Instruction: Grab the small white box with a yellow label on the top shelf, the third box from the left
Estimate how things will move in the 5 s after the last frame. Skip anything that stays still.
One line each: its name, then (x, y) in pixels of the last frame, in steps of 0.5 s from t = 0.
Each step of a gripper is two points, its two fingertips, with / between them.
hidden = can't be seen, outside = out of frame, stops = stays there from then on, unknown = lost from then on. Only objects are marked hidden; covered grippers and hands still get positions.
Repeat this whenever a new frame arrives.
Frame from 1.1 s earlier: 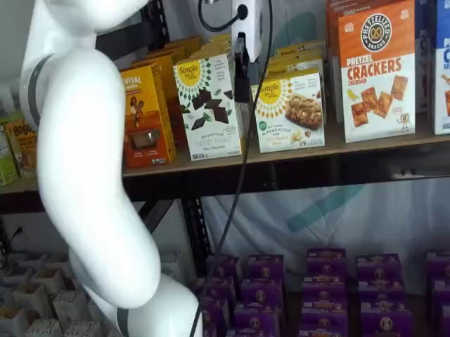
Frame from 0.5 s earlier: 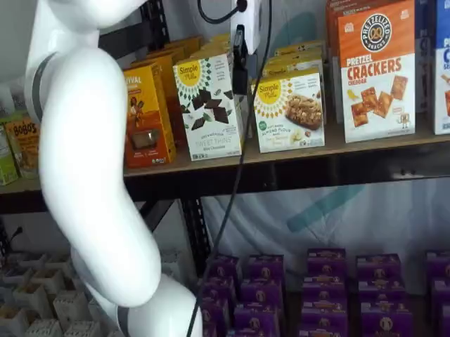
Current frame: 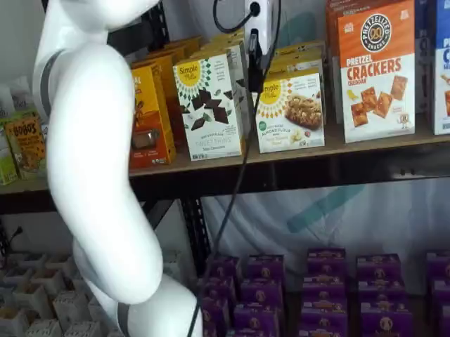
gripper: (256, 90)/(264, 68) (266, 94)/(272, 73) (271, 98)/(276, 83) (273, 103)/(279, 88) (273, 109)/(277, 96) (272, 111)/(276, 100) (273, 111)/(276, 102) (274, 110)/(276, 102) (274, 110)/(277, 102) (274, 110)/(277, 103) (271, 110)/(273, 104)

